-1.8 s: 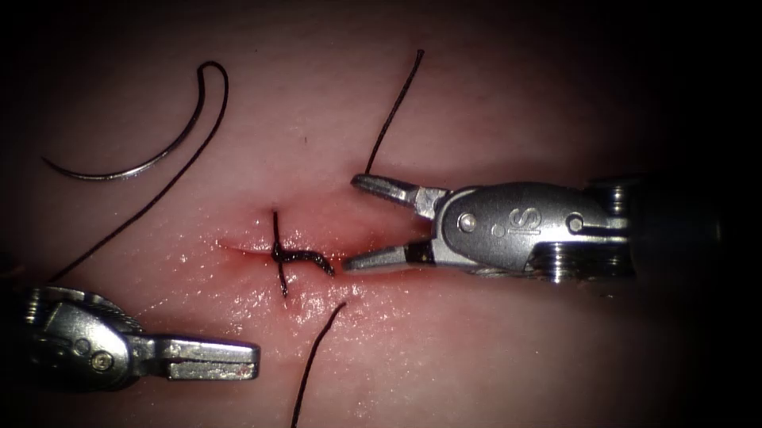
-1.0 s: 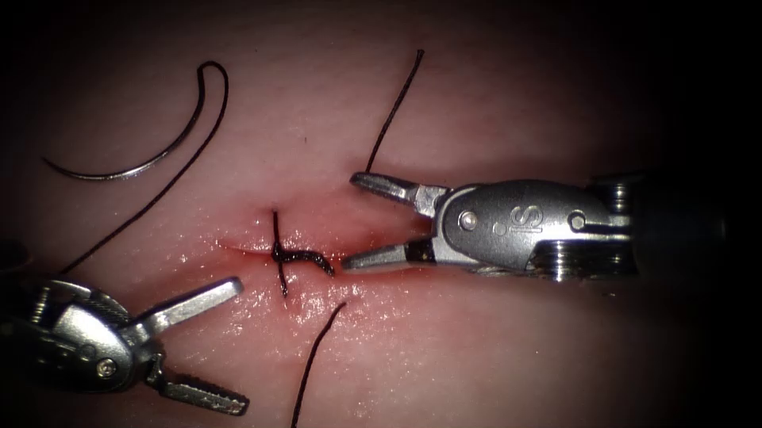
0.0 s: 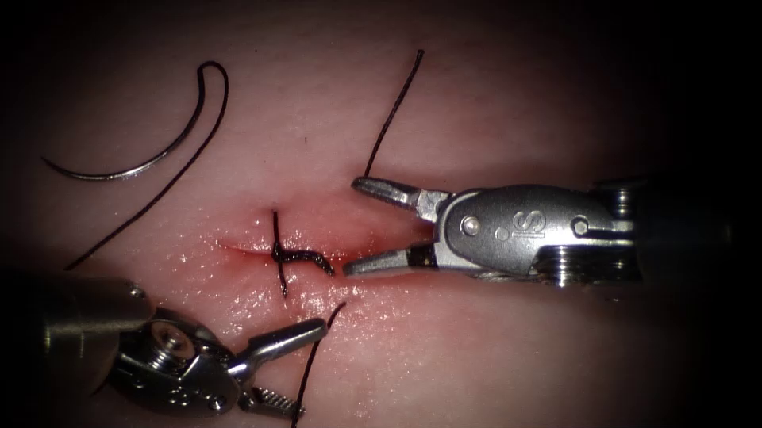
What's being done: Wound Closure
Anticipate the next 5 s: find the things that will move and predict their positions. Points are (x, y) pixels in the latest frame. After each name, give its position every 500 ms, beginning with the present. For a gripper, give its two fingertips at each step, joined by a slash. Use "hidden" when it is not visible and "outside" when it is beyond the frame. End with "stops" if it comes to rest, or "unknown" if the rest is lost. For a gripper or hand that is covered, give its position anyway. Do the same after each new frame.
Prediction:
black suture thread: (314, 347) (314, 349) (316, 343) (318, 335) (319, 330) (320, 327) (320, 324) (327, 316) (348, 302) (359, 296) (361, 295)
left gripper: (325, 327)/(301, 411) (344, 373)/(337, 398) (355, 360)/(351, 374) (364, 331)/(359, 348) (369, 318)/(364, 334) (371, 312)/(366, 327) (372, 286)/(356, 338) (370, 266)/(340, 367) (357, 311)/(333, 395) (371, 336)/(350, 404) (383, 364)/(364, 415)
right gripper: (354, 183)/(344, 270) (354, 185)/(344, 271) (347, 196)/(342, 281) (340, 210)/(339, 292) (325, 219)/(329, 298) (314, 234)/(319, 285) (315, 252)/(317, 265) (330, 239)/(332, 252) (360, 201)/(360, 213) (377, 188)/(377, 201) (377, 188)/(377, 200)

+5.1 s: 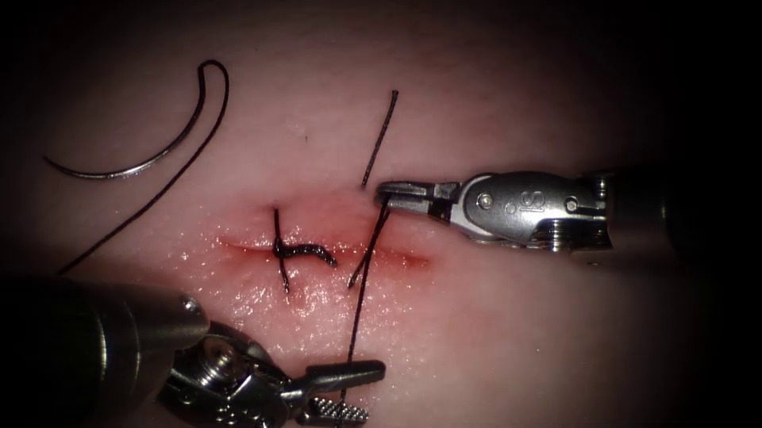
black suture thread: (361, 295) (334, 297) (291, 294) (253, 286) (226, 276) (248, 281) (270, 286) (293, 289) (324, 286) (355, 283) (352, 283)
left gripper: (385, 370)/(367, 417) (360, 372)/(351, 397) (316, 359)/(311, 375) (281, 342)/(276, 360) (258, 329)/(254, 348) (283, 335)/(279, 355) (309, 341)/(304, 361) (334, 346)/(328, 370) (358, 345)/(347, 389) (382, 345)/(366, 408) (413, 365)/(396, 422)
right gripper: (376, 188)/(376, 200) (379, 190)/(379, 202) (379, 207)/(379, 220) (379, 216)/(379, 256) (380, 213)/(379, 296) (350, 205)/(349, 264) (319, 198)/(319, 232) (302, 189)/(302, 205) (334, 179)/(333, 194) (366, 169)/(364, 183) (369, 168)/(367, 182)

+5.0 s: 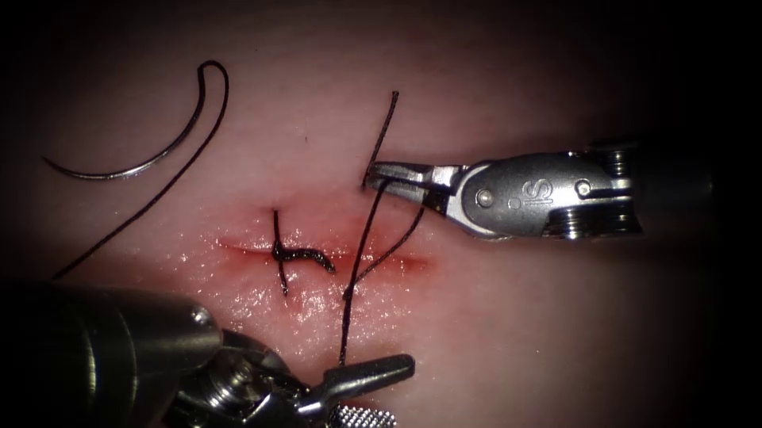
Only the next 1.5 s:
black suture thread: (352, 283) (360, 283) (302, 272) (245, 260)
left gripper: (413, 365)/(396, 422) (394, 370)/(379, 426) (319, 349)/(309, 389) (244, 329)/(239, 352)
right gripper: (369, 168)/(367, 182) (380, 168)/(377, 181) (381, 169)/(374, 215) (383, 170)/(370, 250)

